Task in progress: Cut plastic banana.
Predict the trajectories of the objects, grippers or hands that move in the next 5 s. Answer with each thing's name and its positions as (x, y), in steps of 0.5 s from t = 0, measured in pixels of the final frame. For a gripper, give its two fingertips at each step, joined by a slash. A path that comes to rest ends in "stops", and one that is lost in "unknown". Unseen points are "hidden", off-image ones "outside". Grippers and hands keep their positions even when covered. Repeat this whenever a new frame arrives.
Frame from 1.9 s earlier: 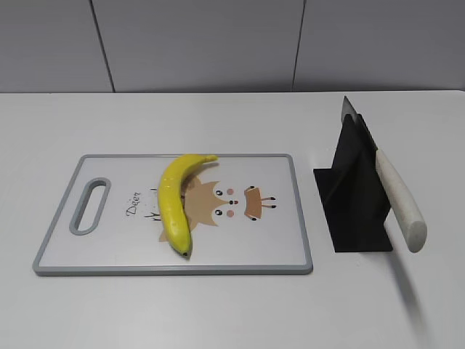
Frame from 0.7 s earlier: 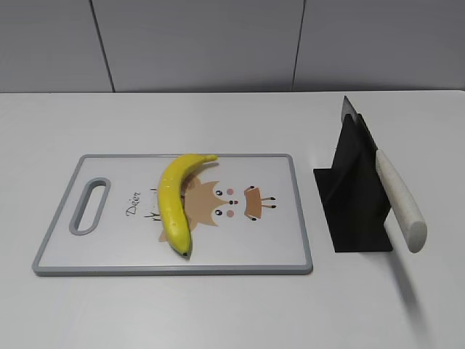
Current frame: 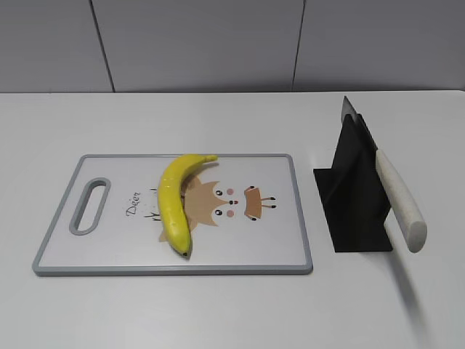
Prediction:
white-handled knife: (379, 169) (379, 169) (379, 169) (379, 169) (382, 166) (386, 162) (374, 149) (340, 122) (305, 95) (271, 100) (228, 110)
robot's left gripper: outside outside outside outside outside outside outside outside outside outside (81, 70)/(85, 111)
robot's right gripper: outside outside (443, 147)/outside (382, 186)/(434, 183) (376, 217)/(422, 213) (386, 217)/(402, 216) (399, 176)/(415, 176) (402, 143)/(415, 139) (368, 129)/(372, 118) (337, 137)/(337, 127) (286, 129)/(286, 120)

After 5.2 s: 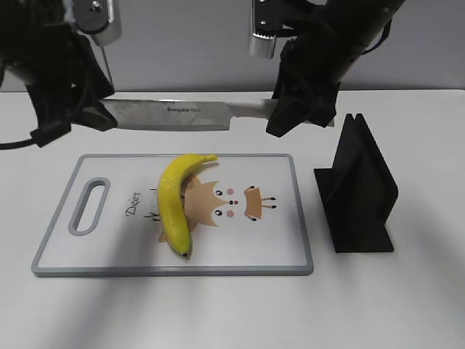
white-handled knife: (209, 114) (204, 127) (206, 146) (208, 176) (211, 178) (207, 170) (217, 146) (245, 95) (304, 67) (373, 65) (380, 95)
robot's left gripper: (112, 92)/(111, 130) (130, 122)/(129, 135) (133, 150)/(133, 151) (143, 186)/(143, 186) (147, 191)/(147, 191) (145, 182)/(145, 184) (146, 120)/(147, 156) (92, 44)/(116, 78) outside/(11, 54) outside outside
robot's right gripper: (271, 132)/(271, 123) (264, 143)/(264, 135) (264, 157)/(263, 149) (264, 188)/(263, 180) (267, 192)/(266, 184) (266, 183)/(264, 175) (275, 159)/(274, 151) (296, 123)/(299, 116) (330, 100)/(338, 94) (391, 105)/(407, 102) (400, 159)/(416, 159)

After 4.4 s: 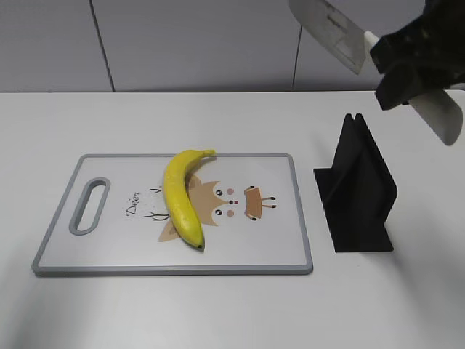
white-handled knife: (372, 61) (379, 91) (387, 122) (385, 139) (382, 146) (380, 149) (376, 157) stops
robot's right gripper: (385, 99)/(400, 96) (400, 157)/(417, 157) (397, 166)/(413, 166) (388, 177)/(404, 177) (385, 179)/(401, 180) (382, 187)/(397, 188) (359, 187)/(412, 188) (397, 157)/(454, 148) (464, 275)/outside outside outside

